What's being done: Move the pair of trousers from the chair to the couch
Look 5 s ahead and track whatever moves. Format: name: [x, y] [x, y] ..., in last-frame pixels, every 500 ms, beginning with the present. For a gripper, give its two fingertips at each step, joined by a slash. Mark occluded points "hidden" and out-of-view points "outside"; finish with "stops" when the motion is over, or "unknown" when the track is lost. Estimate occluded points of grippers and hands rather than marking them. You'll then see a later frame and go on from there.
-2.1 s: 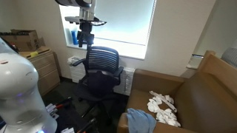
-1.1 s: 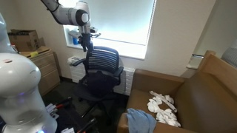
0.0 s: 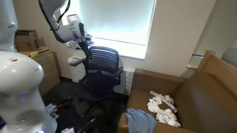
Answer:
gripper: [92, 59]/[87, 55] [91, 60]/[86, 56] [90, 62]/[86, 59] [90, 62]/[85, 59] [88, 63]/[82, 61] [88, 63]/[83, 61] [89, 70]/[83, 68] [85, 74]/[80, 71] [89, 75]/[84, 72] [88, 80]/[83, 76] [90, 80]/[85, 76]

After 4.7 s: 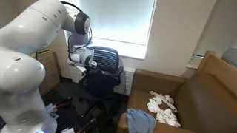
black trousers: [101, 83] [101, 83] [101, 83] [101, 83] [101, 83] [101, 83] [101, 82] [100, 79] [100, 71] [103, 60] [110, 54]
gripper: [88, 80]/[83, 76] [91, 81]/[86, 77] [92, 83]/[87, 79] [97, 84]/[93, 81] [99, 84]/[94, 81] [98, 84]/[96, 82] [95, 83]/[95, 83] [91, 65]/[91, 65] [94, 45]/[94, 45] [104, 23]/[104, 22] [111, 14]/[111, 14]

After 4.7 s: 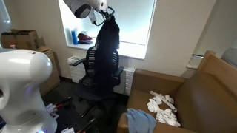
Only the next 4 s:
black trousers: [106, 56] [112, 52] [125, 37] [126, 35] [137, 38] [160, 43] [183, 48] [179, 58] [166, 76]
gripper: [110, 16]/[109, 16] [113, 13]/[112, 13] outside outside outside outside outside [190, 2]/[190, 2] [178, 44]/[178, 44]

